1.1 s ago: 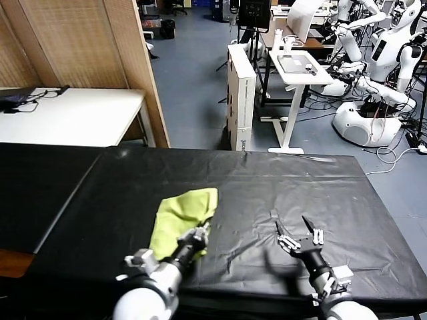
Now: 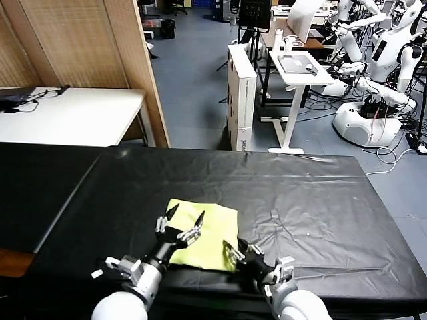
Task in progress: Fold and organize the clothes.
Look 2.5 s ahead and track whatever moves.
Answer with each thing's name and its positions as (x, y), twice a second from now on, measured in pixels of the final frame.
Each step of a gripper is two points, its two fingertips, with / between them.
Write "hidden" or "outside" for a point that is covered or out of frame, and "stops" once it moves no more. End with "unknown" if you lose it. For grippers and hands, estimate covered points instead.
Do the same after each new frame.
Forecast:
yellow-green shirt: (202, 234) (232, 234) (248, 234) (254, 234) (261, 233) (262, 233)
robot's left gripper: (178, 205)/(204, 212) (164, 204)/(190, 210) (154, 203)/(180, 207) (147, 202)/(174, 206) (129, 231)/(158, 234) (120, 247)/(150, 250)
robot's right gripper: (239, 235)/(218, 239) (246, 233)/(244, 233) (300, 219)/(297, 220) (320, 214)/(292, 216) (340, 220)/(306, 221) (338, 252)/(304, 252)

